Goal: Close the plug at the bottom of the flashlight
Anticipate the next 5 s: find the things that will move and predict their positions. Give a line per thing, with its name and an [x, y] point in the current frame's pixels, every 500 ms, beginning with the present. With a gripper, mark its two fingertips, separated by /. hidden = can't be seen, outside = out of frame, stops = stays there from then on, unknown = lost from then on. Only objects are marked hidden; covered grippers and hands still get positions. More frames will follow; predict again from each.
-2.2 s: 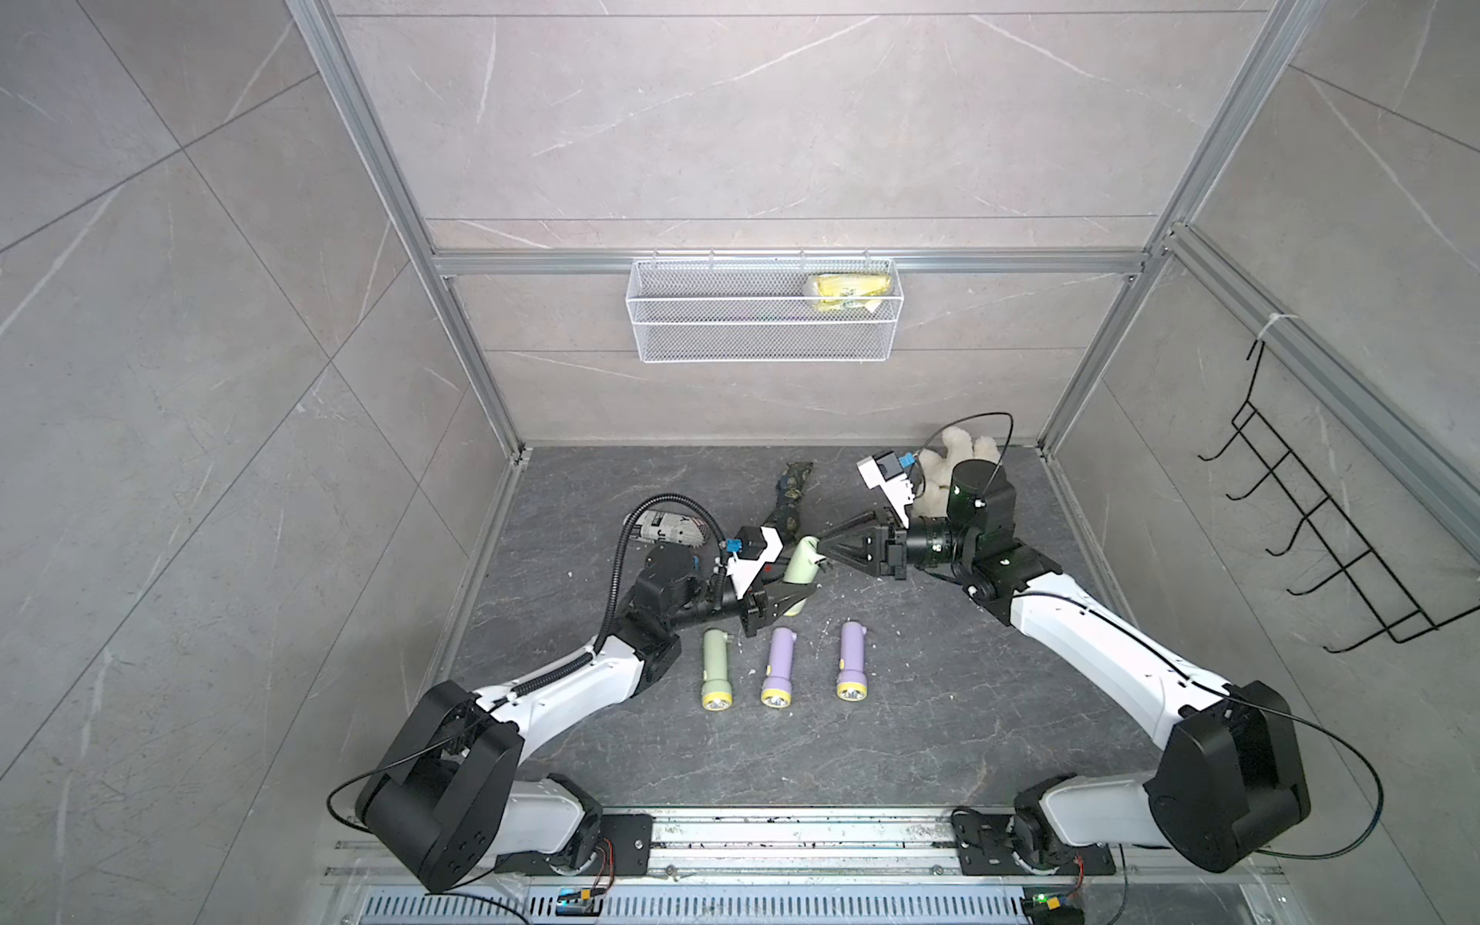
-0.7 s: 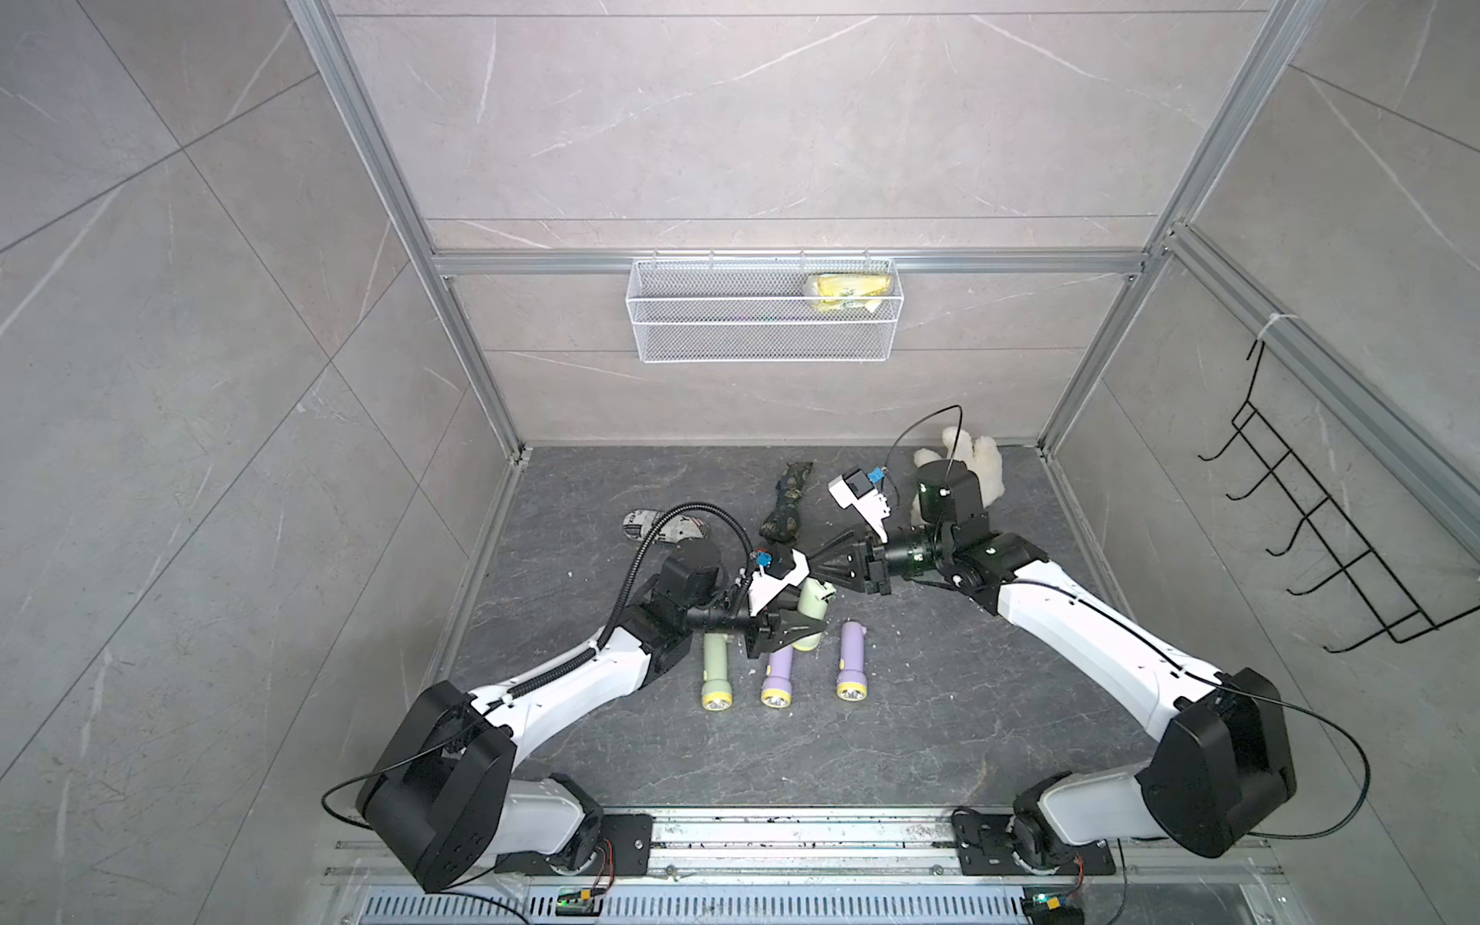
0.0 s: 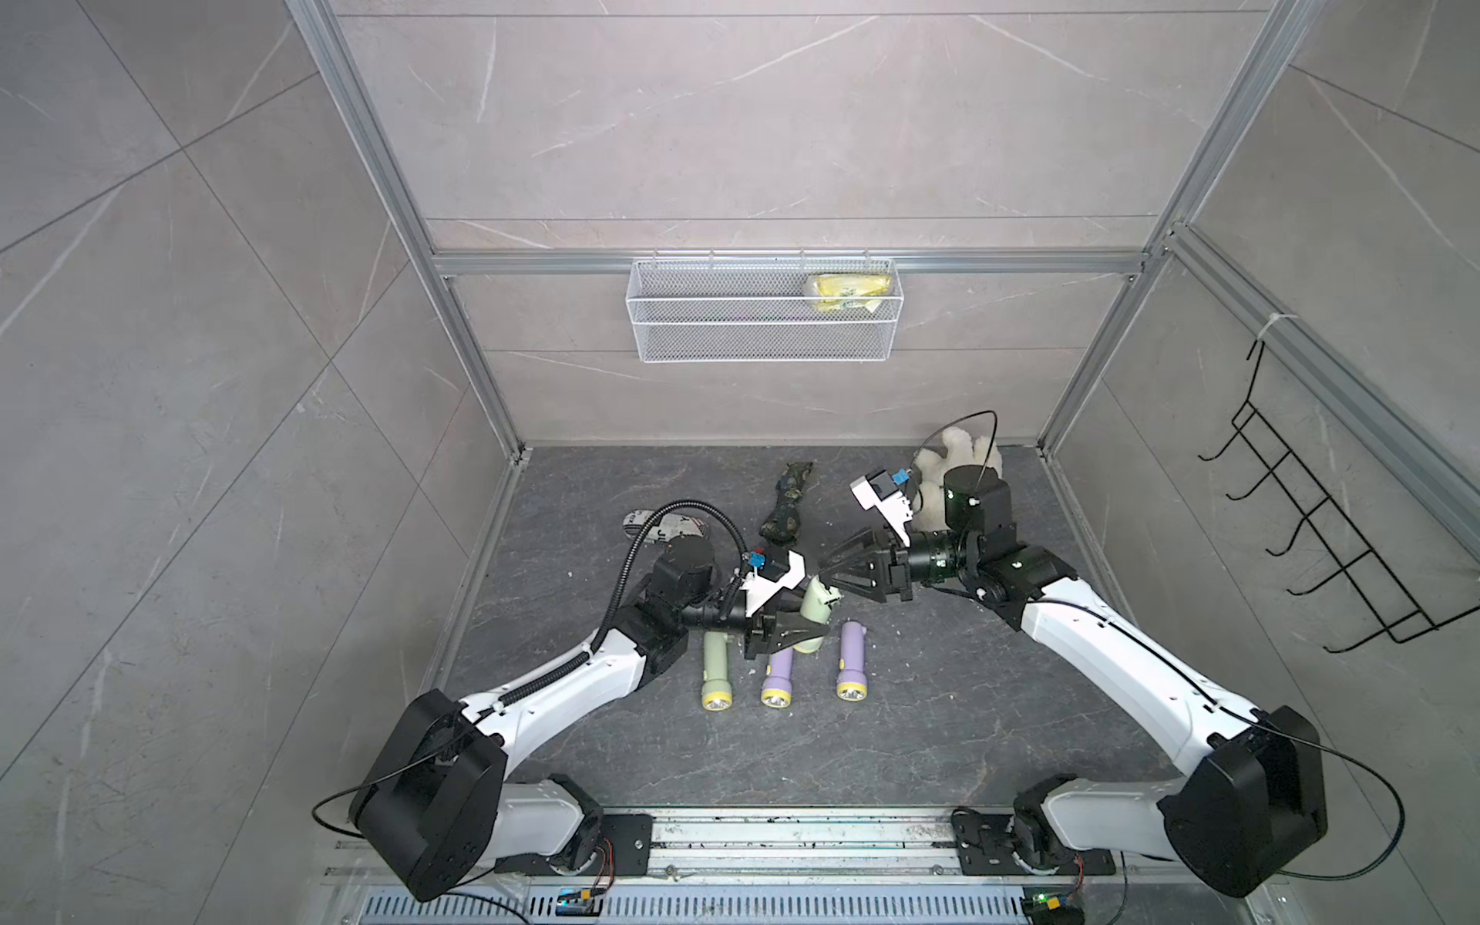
robot's right gripper: [820, 578]/[819, 563] [823, 586]/[818, 569] [824, 586]/[818, 568] [820, 584]/[816, 574] [811, 584]/[809, 579] [799, 585]/[799, 585] [825, 569]/[827, 568] [849, 555]/[861, 545] [850, 564]/[844, 551] [830, 587]/[827, 572] [825, 588]/[824, 577]

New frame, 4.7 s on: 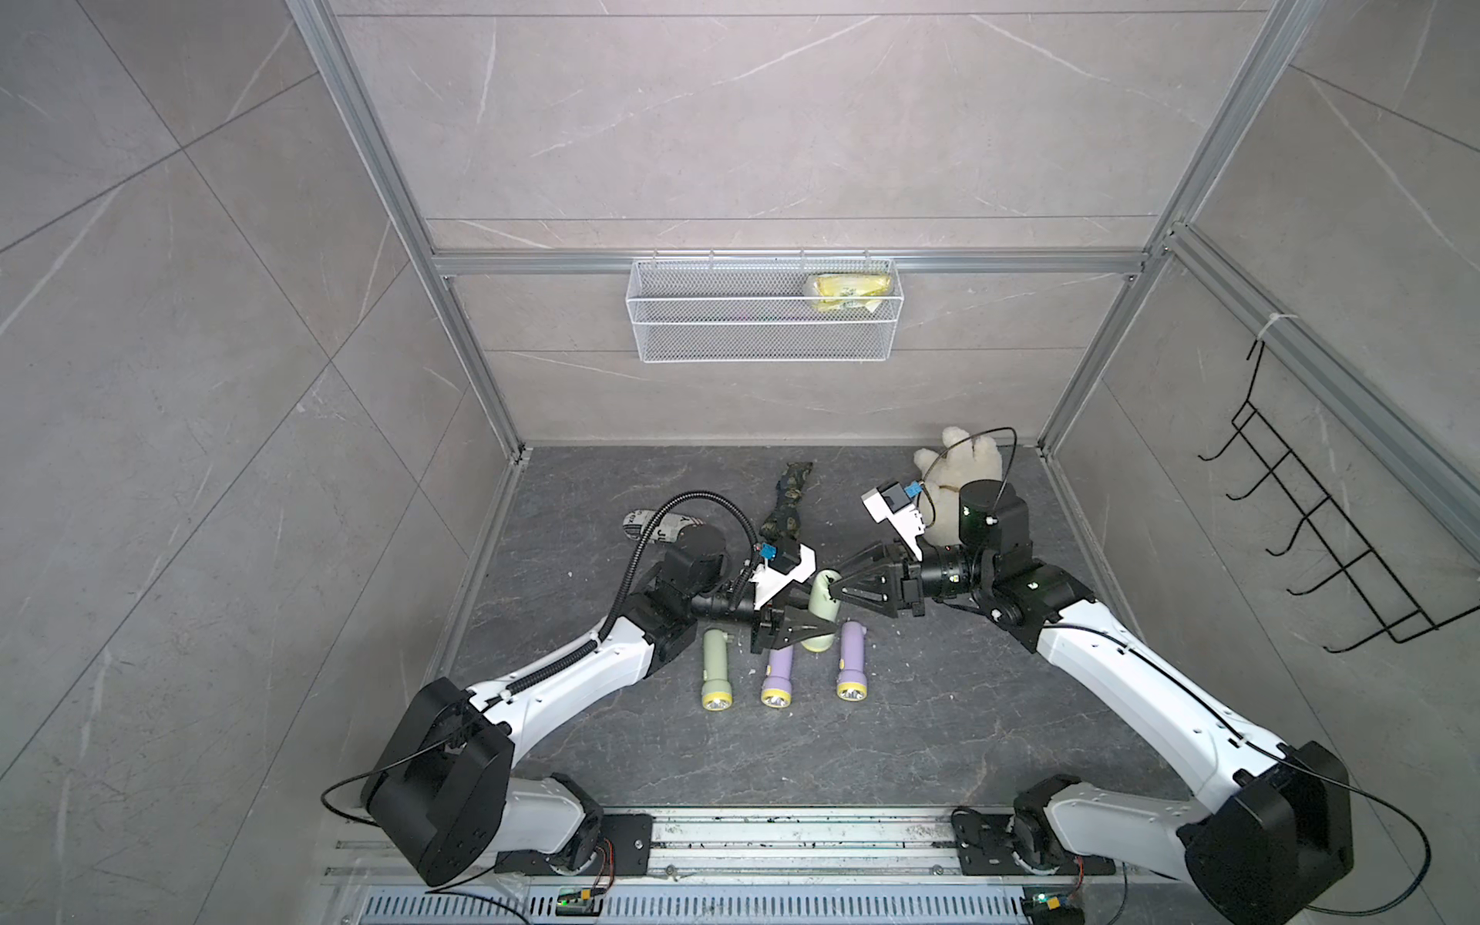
pale green flashlight: [821, 610] [819, 617] [819, 630] [823, 614] [835, 572] [839, 559] [838, 566] [835, 578] stops
robot's left gripper: [833, 607]/[835, 629] [829, 615]/[831, 636] [828, 626]/[830, 647] [830, 622]/[831, 643] [838, 569]/[846, 587] [840, 535]/[858, 537] [837, 569]/[856, 568] [830, 587]/[848, 585] [819, 580]/[867, 572] [801, 553]/[853, 550] [747, 548]/[801, 546]
robot's right gripper: [830, 591]/[828, 577] [822, 588]/[821, 578] [815, 584]/[815, 581] [817, 572]/[820, 564] [878, 556]/[901, 554] [919, 561]/[949, 562] [918, 564]/[948, 565] [918, 565]/[947, 566] [917, 564]/[945, 565] [915, 564]/[944, 565] [895, 560]/[920, 563]

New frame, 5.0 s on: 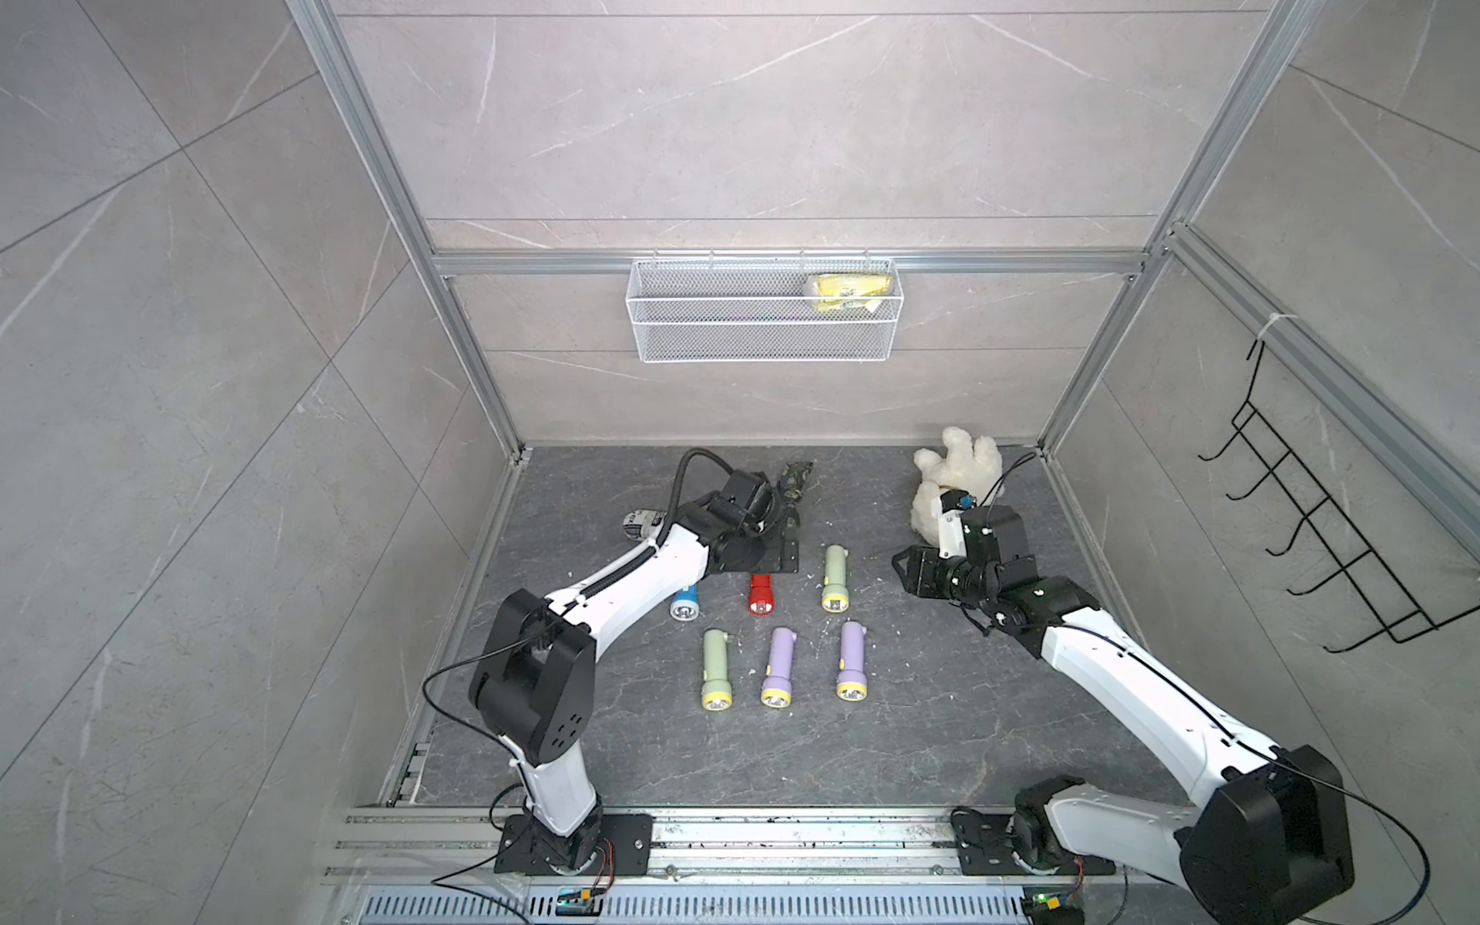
pale green flashlight: [717, 668] [717, 668] [717, 668] [717, 668] [722, 649] [752, 574] [788, 579] [805, 579] stops
robot's left gripper: [742, 556]/[796, 555] [684, 621]/[740, 613] [700, 662]/[738, 661] [707, 670]/[727, 669] [704, 663]/[725, 665] [752, 574]/[772, 586] [802, 579]/[816, 597] [817, 560]/[829, 581] stops
robot's right gripper: [894, 560]/[919, 563] [881, 556]/[904, 561] [878, 567]/[901, 572] [867, 567]/[911, 577] [865, 568]/[910, 578] [851, 553]/[886, 551] [843, 558]/[854, 540] [841, 562]/[843, 545] [835, 556]/[834, 542] stops

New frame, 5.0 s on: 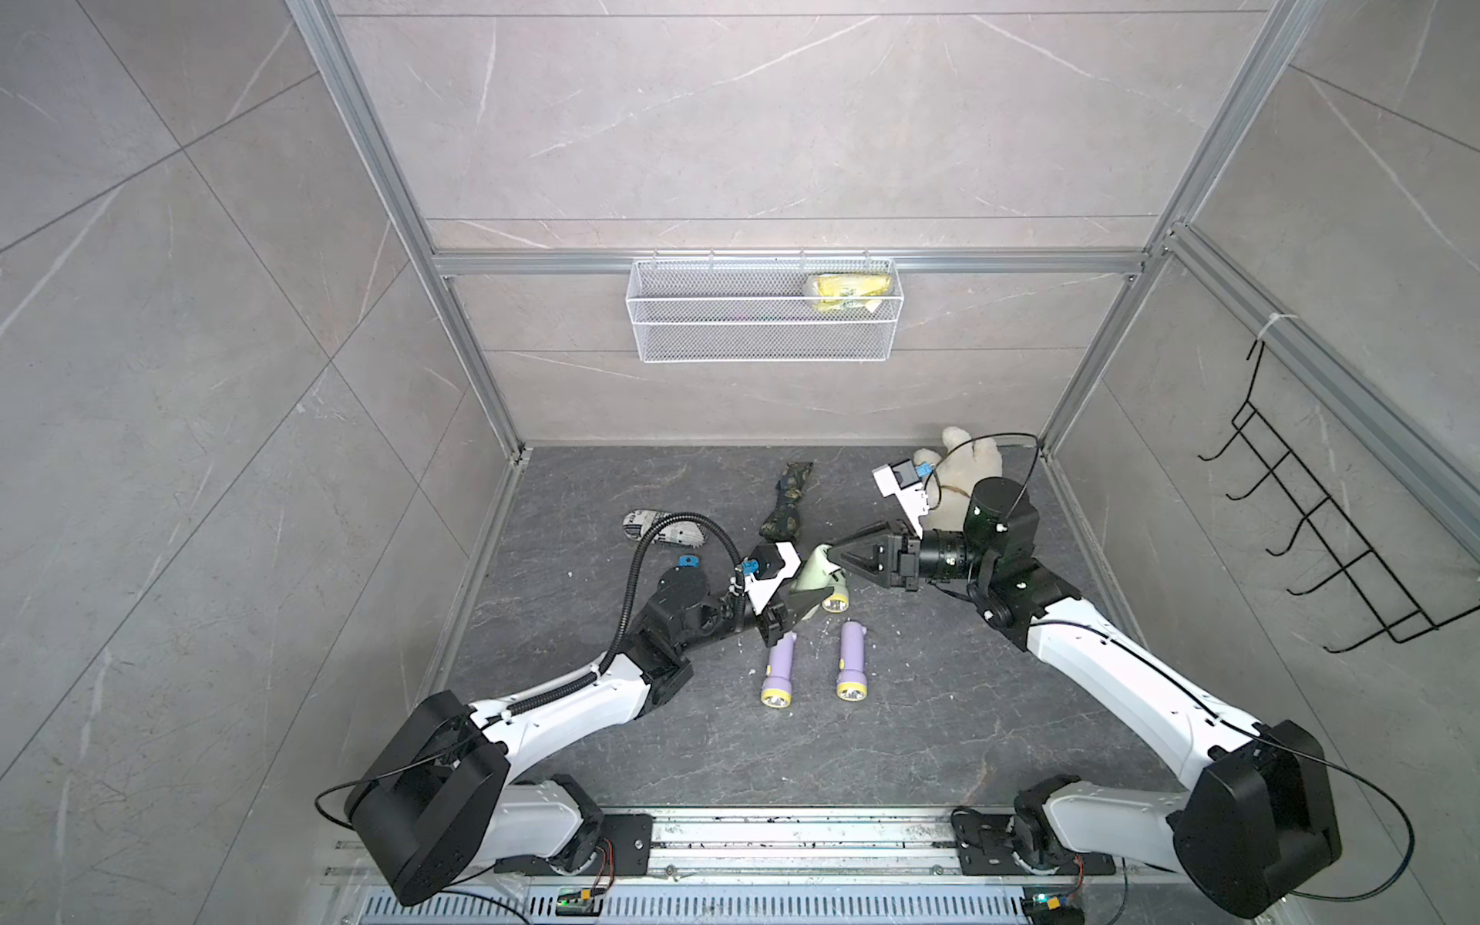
pale green flashlight: [807, 585] [807, 587] [807, 589] [805, 593] [805, 600] [805, 608] [805, 606] [809, 601] [781, 596] [720, 624] [679, 663]
robot's left gripper: [820, 567]/[831, 590] [820, 572]/[831, 593] [816, 571]/[826, 593] [816, 580]/[825, 601] [813, 590]/[821, 611] [815, 598]/[823, 619] [811, 596]/[820, 616] [819, 587]/[827, 611] [809, 587]/[819, 610] [713, 620]/[733, 629] [661, 670]/[682, 671]
robot's right gripper: [828, 554]/[827, 547] [824, 559]/[823, 551] [823, 563]/[823, 553] [820, 559]/[821, 553] [812, 571]/[813, 563] [807, 569]/[808, 565] [804, 559]/[809, 551] [818, 561]/[836, 555] [825, 559]/[852, 553] [833, 558]/[884, 551] [834, 557]/[885, 551]

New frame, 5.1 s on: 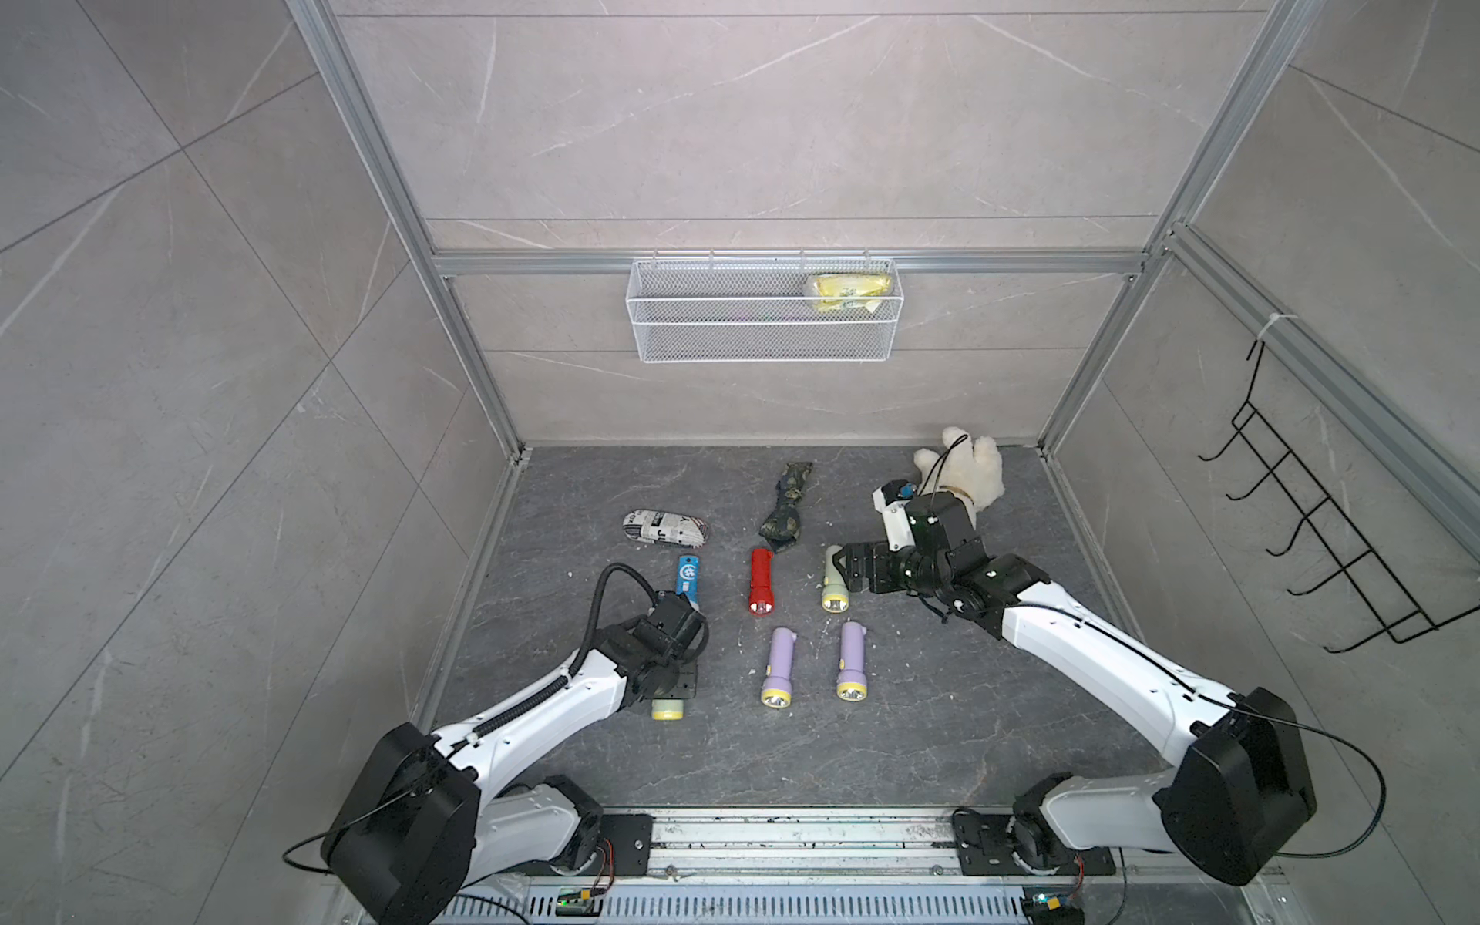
purple flashlight: [779, 666] [779, 666] [779, 666] [779, 666] [779, 666] [779, 666] [779, 666] [788, 642] [785, 600] [785, 589] [811, 598]
robot's left gripper: [660, 677]/[681, 677] [679, 678]/[699, 677] [679, 666]/[710, 665] [700, 632]/[738, 632] [753, 657]/[790, 661] [770, 664]/[801, 669] [771, 666]/[792, 671] [770, 656]/[791, 662] [784, 583]/[804, 595] [798, 581]/[812, 597] [818, 584]/[828, 604]
robot's right gripper: [835, 559]/[886, 553] [835, 561]/[887, 555] [834, 562]/[885, 556] [837, 566]/[888, 562] [869, 570]/[920, 575] [873, 572]/[920, 579] [873, 569]/[919, 577] [871, 569]/[917, 578] [860, 553]/[899, 558] [847, 534]/[861, 524] [821, 549]/[827, 539]

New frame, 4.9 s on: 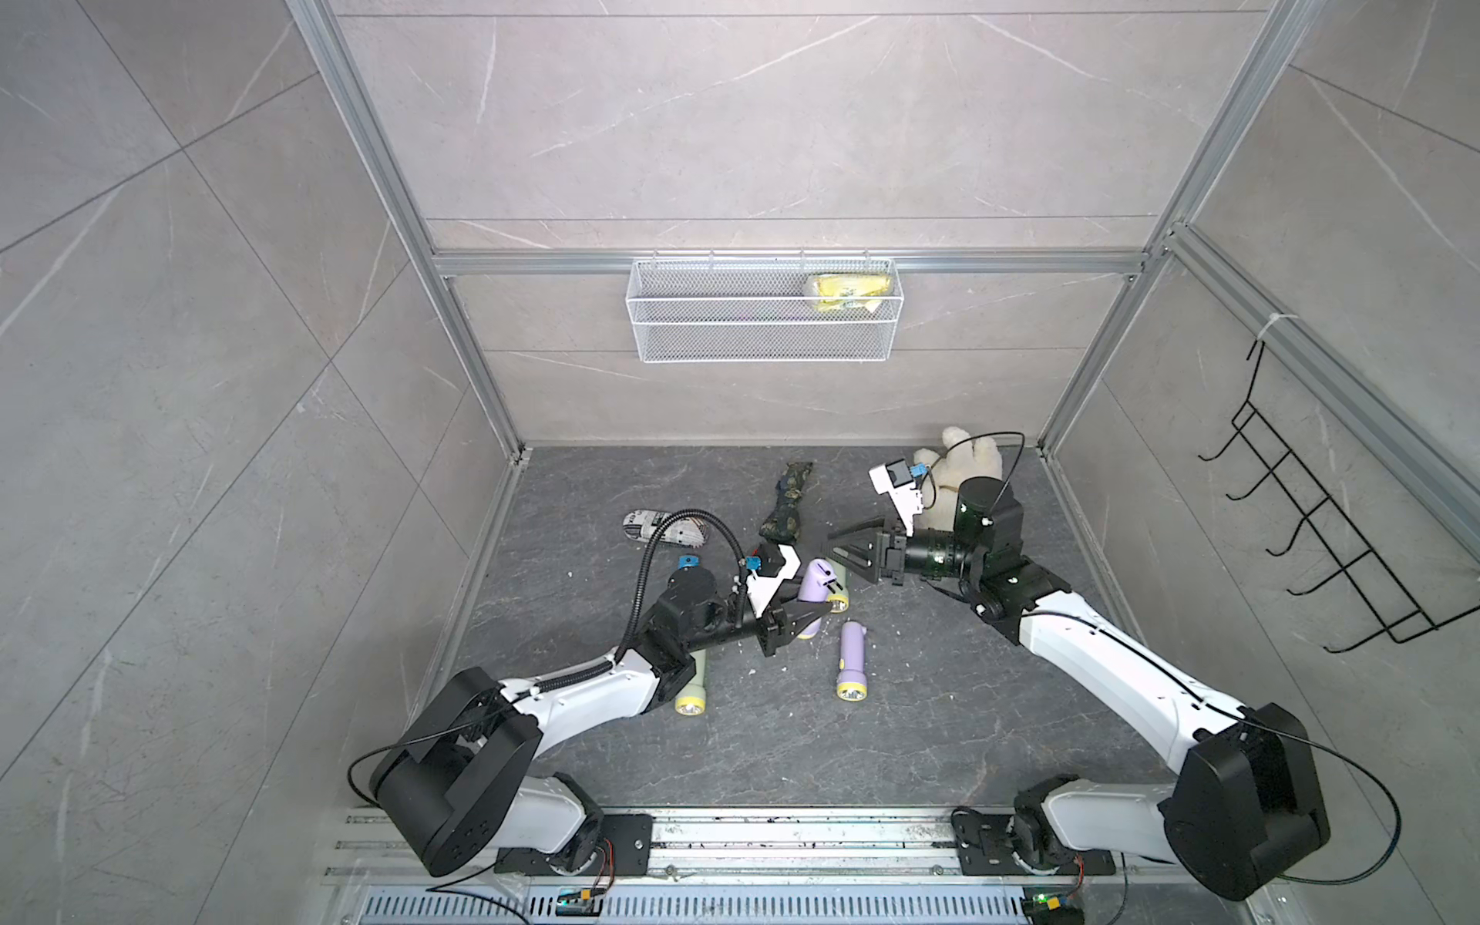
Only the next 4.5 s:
purple flashlight: [812, 599] [806, 593] [807, 588] [807, 593] [808, 601] [810, 606] [810, 596] [800, 583] [777, 570] [775, 633]
robot's left gripper: [819, 585]/[829, 605] [812, 577]/[822, 597] [815, 574]/[825, 594] [817, 582]/[827, 602] [818, 588]/[827, 608] [820, 598]/[828, 619] [820, 579]/[828, 602] [807, 560]/[819, 580] [775, 558]/[794, 566] [763, 630]/[785, 631]
robot's right gripper: [822, 547]/[829, 537] [821, 556]/[826, 545] [818, 560]/[821, 551] [814, 562]/[814, 555] [813, 564]/[814, 558] [803, 561]/[803, 561] [798, 574]/[798, 573] [823, 565]/[825, 565] [848, 566]/[859, 565] [851, 562]/[901, 559]

